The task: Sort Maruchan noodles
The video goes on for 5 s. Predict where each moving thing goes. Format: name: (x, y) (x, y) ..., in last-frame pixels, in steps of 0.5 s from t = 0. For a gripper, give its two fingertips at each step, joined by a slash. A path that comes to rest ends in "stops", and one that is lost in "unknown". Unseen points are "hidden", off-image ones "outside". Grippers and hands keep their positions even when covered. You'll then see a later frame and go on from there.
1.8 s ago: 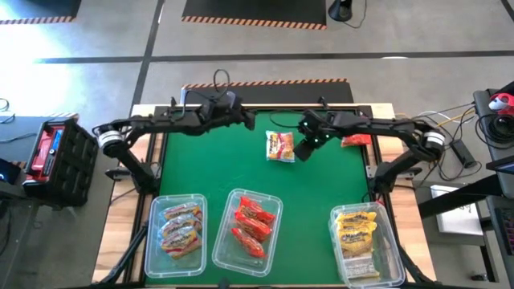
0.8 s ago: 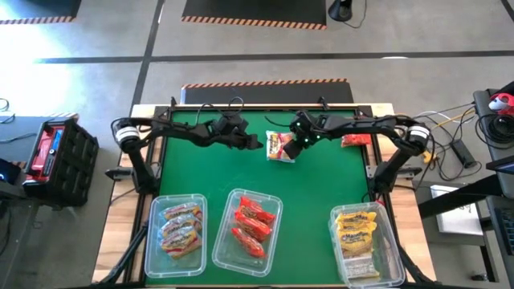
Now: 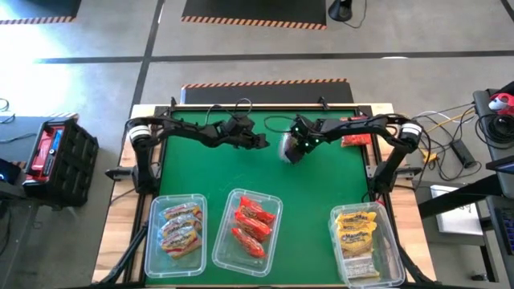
white and orange noodle packet: (288, 148) (288, 147) (287, 146) (286, 146) (286, 145) (285, 145) (284, 146) (279, 145) (251, 165) (196, 215) (178, 240)
robot's left gripper: (264, 145)/(269, 145) (279, 141)/(283, 142) (282, 140)/(287, 142) (282, 140)/(288, 142) (280, 141)/(286, 144) (281, 142)/(285, 144) (281, 144)/(284, 145) (277, 141)/(279, 143) (250, 159)/(251, 161) (196, 208)/(197, 211) (175, 231)/(176, 235)
robot's right gripper: (294, 156)/(297, 153) (294, 155)/(297, 153) (293, 154)/(295, 152) (293, 154)/(295, 152) (292, 153)/(294, 151) (293, 153)/(294, 151) (303, 153)/(305, 150) (312, 156)/(315, 153) (313, 156)/(316, 154) (317, 163)/(319, 160) (318, 163)/(319, 161)

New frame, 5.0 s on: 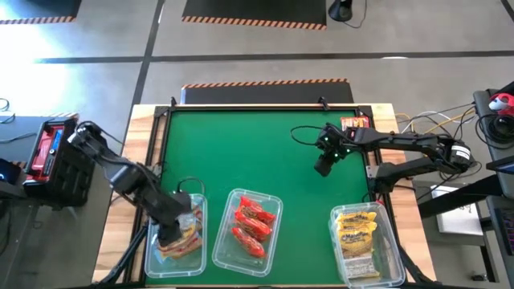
white and orange noodle packet: (178, 240) (180, 250) (182, 260) stops
red noodle packet: (355, 132) (355, 132) (355, 132) (355, 132) (355, 132) (355, 132) (356, 132) (357, 134) (357, 134) (357, 134) (344, 138)
robot's left gripper: (175, 231)/(176, 235) (183, 238)/(183, 243) (177, 241)/(178, 249) (212, 198)/(217, 206) (232, 155)/(239, 159) (229, 129)/(237, 134) (224, 98)/(232, 103) (232, 85)/(238, 90) (232, 84)/(238, 90) (231, 82)/(237, 89) (227, 76)/(232, 82)
robot's right gripper: (318, 163)/(319, 161) (318, 163)/(320, 161) (318, 163)/(320, 161) (327, 146)/(329, 144) (350, 138)/(352, 136) (350, 137)/(353, 136) (351, 139)/(353, 138) (350, 139)/(351, 137) (355, 138)/(358, 136) (352, 138)/(355, 137) (334, 144)/(336, 143)

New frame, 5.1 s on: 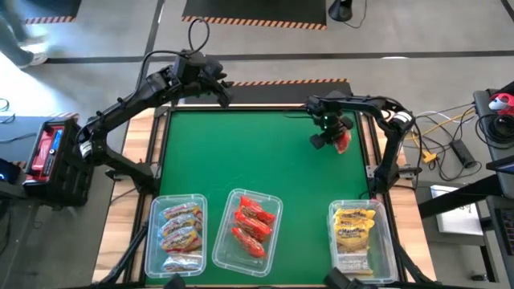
red noodle packet: (341, 139) (329, 139) (327, 140) (332, 142) (304, 152) (281, 157) (284, 158) (283, 158) (283, 158) (280, 156) (274, 156)
robot's left gripper: (227, 76)/(233, 82) (227, 77)/(233, 82) (227, 77)/(233, 83) (227, 77)/(233, 83) (227, 76)/(233, 82) (230, 96)/(234, 102) (240, 118)/(245, 123) (244, 128)/(248, 132) (249, 135)/(253, 138) (260, 145)/(264, 147) (264, 146)/(268, 149)
robot's right gripper: (331, 146)/(333, 144) (309, 150)/(310, 149) (313, 126)/(316, 125) (327, 138)/(330, 137) (300, 148)/(302, 146) (276, 149)/(278, 147) (289, 159)/(291, 157) (297, 158)/(299, 157) (296, 163)/(298, 162) (293, 163)/(295, 162) (287, 160)/(289, 159)

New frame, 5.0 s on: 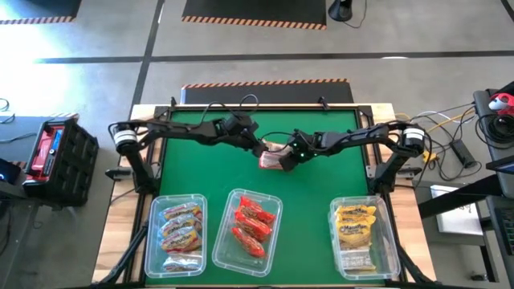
red noodle packet: (274, 156) (277, 155) (278, 155) (278, 155) (278, 155) (279, 156) (278, 155) (258, 144) (250, 139) (245, 126) (257, 144)
robot's left gripper: (264, 146)/(268, 149) (261, 147)/(266, 150) (264, 147)/(269, 150) (271, 152)/(276, 155) (273, 152)/(277, 155) (273, 153)/(276, 155) (271, 151)/(271, 155) (250, 141)/(249, 146) (242, 138)/(240, 143) (241, 130)/(239, 133) (251, 146)/(248, 149)
robot's right gripper: (287, 160)/(289, 159) (291, 163)/(293, 162) (289, 162)/(291, 161) (289, 162)/(291, 161) (288, 162)/(290, 161) (298, 162)/(300, 161) (303, 159)/(304, 158) (309, 174)/(311, 172) (315, 191)/(316, 189) (291, 168)/(290, 167) (296, 135)/(296, 133)

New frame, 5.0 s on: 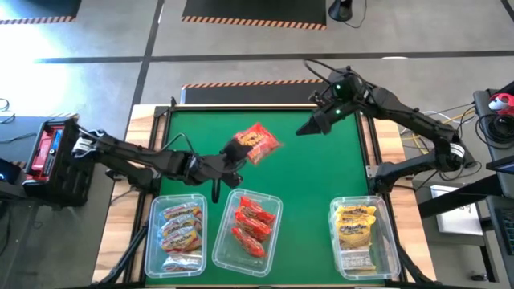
red noodle packet: (257, 144) (279, 162) (284, 159) (287, 147) (288, 145) (290, 139) (291, 132) (292, 129) (295, 124) (300, 108) (308, 98)
robot's left gripper: (251, 146)/(248, 149) (272, 167)/(269, 168) (276, 163)/(274, 165) (280, 150)/(277, 152) (282, 145)/(279, 147) (283, 142)/(280, 144) (284, 132)/(282, 135) (282, 126)/(283, 134) (266, 112)/(273, 125) (254, 101)/(267, 112) (286, 124)/(293, 137)
robot's right gripper: (296, 135)/(296, 133) (297, 138)/(299, 138) (298, 142)/(298, 141) (298, 142)/(295, 140) (295, 141)/(294, 140) (294, 136)/(292, 137) (292, 130)/(289, 130) (293, 128)/(290, 128) (295, 119)/(293, 119) (301, 104)/(298, 103) (307, 95)/(306, 93)

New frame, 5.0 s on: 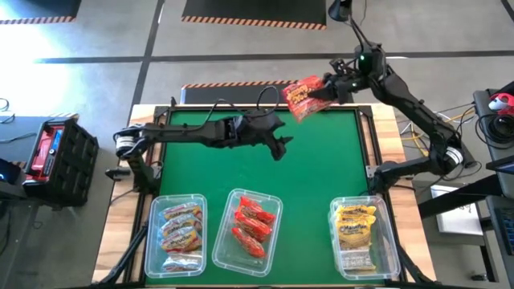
red noodle packet: (308, 98) (312, 119) (304, 132) (299, 135) (289, 130) (285, 132) (284, 134) (284, 135) (285, 137) (283, 144) (266, 178)
robot's left gripper: (286, 124)/(293, 137) (281, 128)/(284, 140) (284, 131)/(284, 142) (281, 123)/(280, 134) (282, 122)/(280, 135) (282, 129)/(280, 138) (281, 132)/(280, 138) (281, 133)/(280, 138) (281, 135)/(280, 138) (279, 139)/(279, 139) (262, 173)/(262, 173)
robot's right gripper: (307, 95)/(306, 93) (312, 116)/(312, 112) (305, 133)/(304, 127) (300, 137)/(299, 131) (287, 132)/(286, 125) (284, 133)/(283, 125) (283, 136)/(282, 129) (283, 137)/(282, 129) (285, 139)/(285, 131) (299, 134)/(300, 123) (311, 132)/(313, 120)

